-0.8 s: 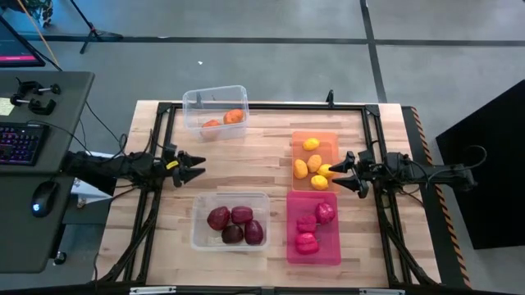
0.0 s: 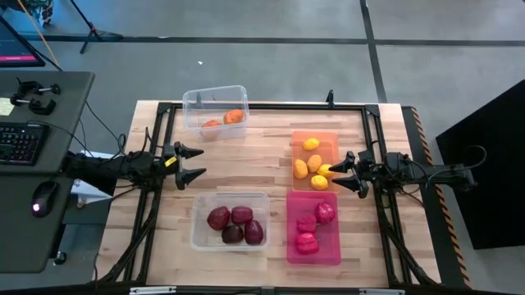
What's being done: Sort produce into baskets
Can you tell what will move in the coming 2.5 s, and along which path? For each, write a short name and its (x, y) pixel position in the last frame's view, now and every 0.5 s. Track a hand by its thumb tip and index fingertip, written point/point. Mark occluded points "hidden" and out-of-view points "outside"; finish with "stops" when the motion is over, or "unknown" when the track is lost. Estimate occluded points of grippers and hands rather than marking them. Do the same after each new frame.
human hand: outside outside outside (16, 209)/(37, 192) (25, 200)/(40, 185) (27, 199)/(38, 185)

